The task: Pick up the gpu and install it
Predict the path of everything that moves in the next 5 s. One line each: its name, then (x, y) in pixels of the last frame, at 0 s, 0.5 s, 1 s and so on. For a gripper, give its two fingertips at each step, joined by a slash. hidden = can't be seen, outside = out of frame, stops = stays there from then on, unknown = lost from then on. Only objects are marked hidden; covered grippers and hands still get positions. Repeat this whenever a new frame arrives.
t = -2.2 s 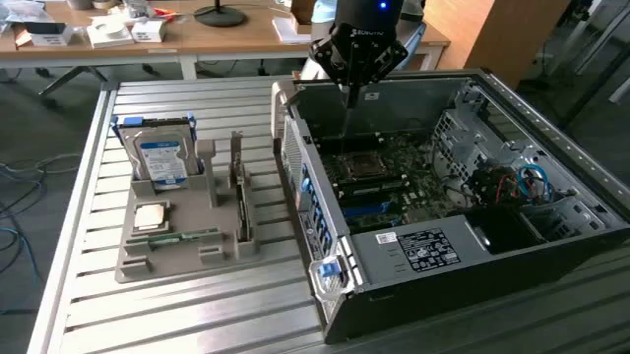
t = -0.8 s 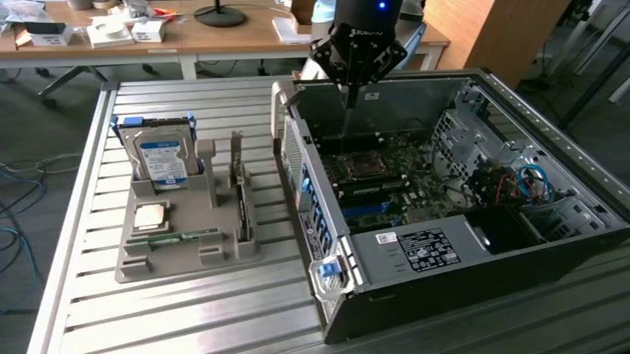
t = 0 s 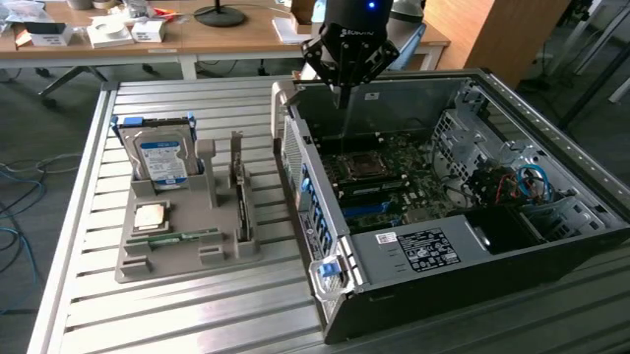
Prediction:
gripper: (339, 101)/(339, 101) (334, 102)/(334, 102) (327, 103)/(326, 103) (320, 104)/(320, 104) (315, 104)/(315, 104) (311, 105)/(311, 105) (307, 106)/(307, 106) (305, 106)/(305, 106) (301, 107)/(301, 107) (296, 108)/(295, 108) (291, 108)/(290, 108)

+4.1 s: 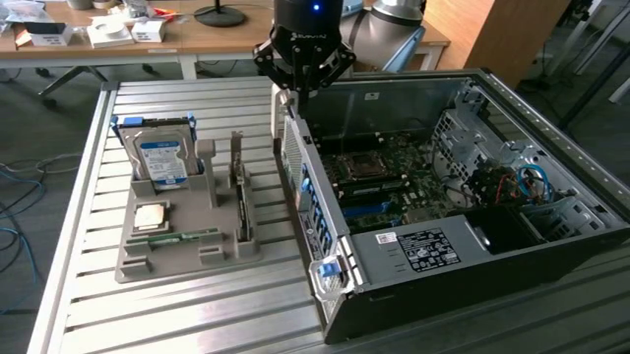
gripper: (300, 107)/(300, 107) (295, 108)/(294, 108) (290, 108)/(289, 108) (284, 109)/(284, 109) (278, 109)/(278, 109) (272, 110)/(272, 110) (266, 111)/(266, 111) (257, 112)/(257, 112) (250, 113)/(250, 113) (244, 114)/(244, 114) (239, 114)/(239, 114)

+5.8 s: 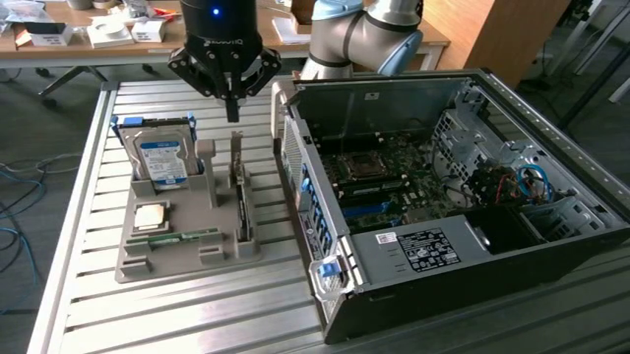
gripper: (234, 116)/(233, 116) (232, 116)/(232, 116) (232, 117)/(232, 117) (232, 121)/(232, 121) (233, 125)/(232, 125) stops

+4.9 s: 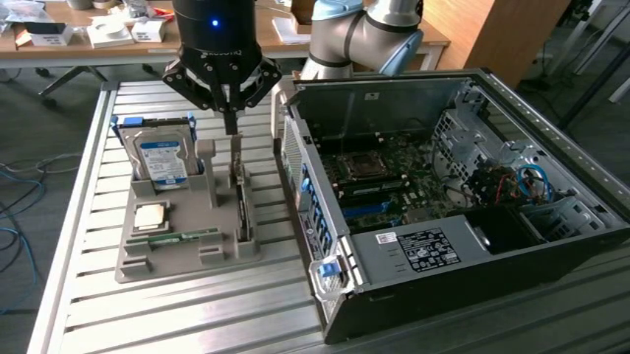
gripper: (231, 128)/(231, 128) (231, 128)/(231, 128) (233, 128)/(230, 128) (241, 128)/(221, 129) (246, 127)/(216, 128) stops

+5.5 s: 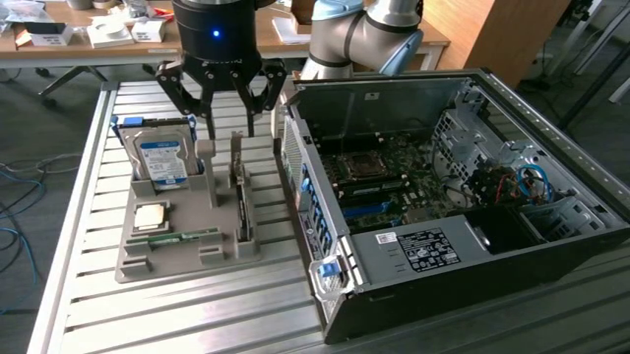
gripper: (249, 131)/(214, 132) (249, 132)/(214, 134) (249, 134)/(215, 136) (249, 138)/(215, 140) (249, 140)/(216, 142) (249, 145)/(216, 147) (250, 148)/(217, 150) (250, 150)/(217, 152) (250, 154)/(218, 156) (250, 157)/(218, 160) (250, 161)/(219, 163)

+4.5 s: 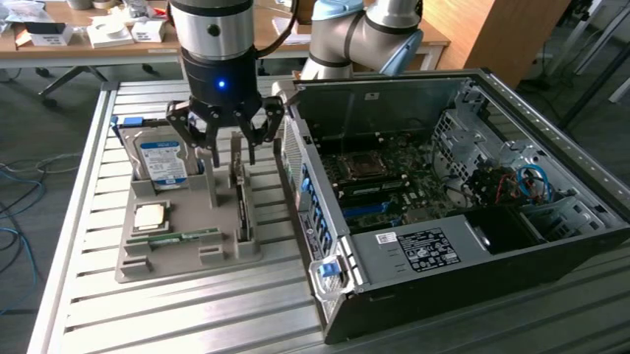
gripper: (250, 157)/(218, 160) (250, 161)/(219, 163) (250, 163)/(219, 165) (250, 165)/(219, 167) (250, 165)/(219, 167) (252, 165)/(221, 167) (252, 166)/(221, 168) (252, 168)/(222, 170) (253, 170)/(222, 172) (253, 173)/(223, 175) (253, 175)/(223, 178)

